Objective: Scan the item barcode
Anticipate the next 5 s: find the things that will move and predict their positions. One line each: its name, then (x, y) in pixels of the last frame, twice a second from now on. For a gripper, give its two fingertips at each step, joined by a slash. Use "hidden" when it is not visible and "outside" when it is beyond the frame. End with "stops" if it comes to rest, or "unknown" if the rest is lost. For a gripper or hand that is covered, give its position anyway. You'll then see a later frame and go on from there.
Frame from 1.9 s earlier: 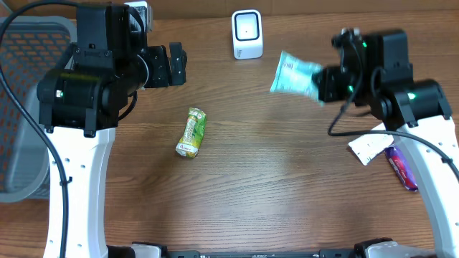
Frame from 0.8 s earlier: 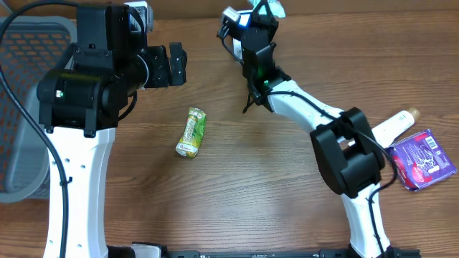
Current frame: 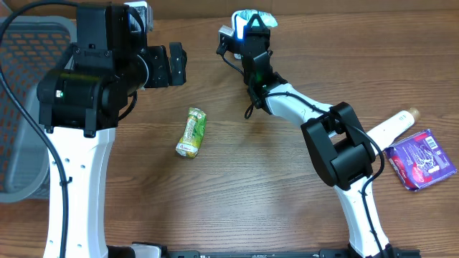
teal packet: (255, 19) (258, 23) (275, 41) (304, 70) (327, 89) (335, 108) (348, 115) (353, 114) (352, 110) stops
robot's right gripper: (258, 19)/(258, 18) (259, 20)/(259, 19) (283, 38)/(283, 38) (321, 74)/(321, 74) (343, 93)/(344, 93) (351, 111)/(352, 111) (367, 119)/(368, 119) (368, 122)/(385, 130) (329, 71)/(360, 84) (208, 98)/(237, 102) (181, 128)/(211, 125)

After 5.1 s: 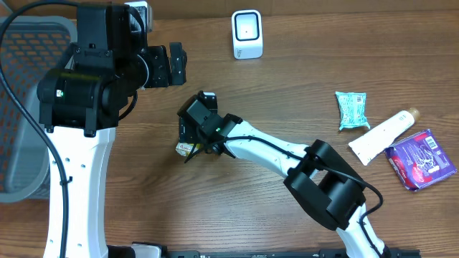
green and yellow pouch: (191, 133) (211, 134) (233, 135) (234, 135) (232, 135) (246, 113) (266, 84) (283, 62) hidden hidden (258, 17)
robot's right gripper: (187, 131)/(213, 129) (206, 137)/(216, 137) (236, 139)/(249, 139) (229, 156)/(251, 152) (232, 147)/(240, 147) (244, 143)/(247, 143) (270, 89)/(270, 89) (277, 81)/(279, 81) (296, 15)/(300, 14) (277, 15)/(279, 13) (268, 29)/(269, 27)

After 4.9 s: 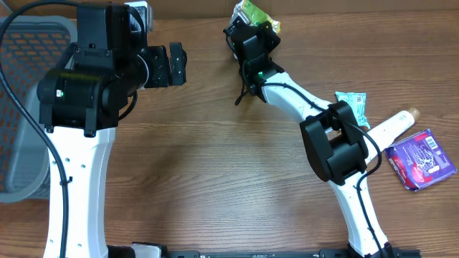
teal packet: (352, 110) (352, 110) (352, 110) (352, 110) (352, 110) (352, 110) (350, 108) (339, 100) stops
green and yellow pouch: (257, 17) (262, 18) (258, 27) (260, 45) (317, 76) (374, 106) (381, 114) (377, 113) stops
robot's right gripper: (268, 28)/(270, 25) (269, 30)/(270, 28) (272, 38)/(273, 35) (272, 57)/(275, 56) (385, 80)/(389, 83) (383, 114)/(384, 116) (368, 109)/(376, 125) (350, 58)/(370, 84) (379, 106)/(415, 113) (400, 111)/(448, 121) (357, 131)/(401, 130)

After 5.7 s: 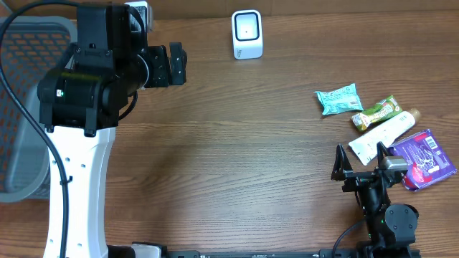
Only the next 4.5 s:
robot's left gripper: (135, 61)/(181, 56) (135, 61)/(181, 56) (136, 58)/(182, 54) (143, 105)/(186, 114) (140, 141)/(179, 148) (139, 149)/(179, 155) stops

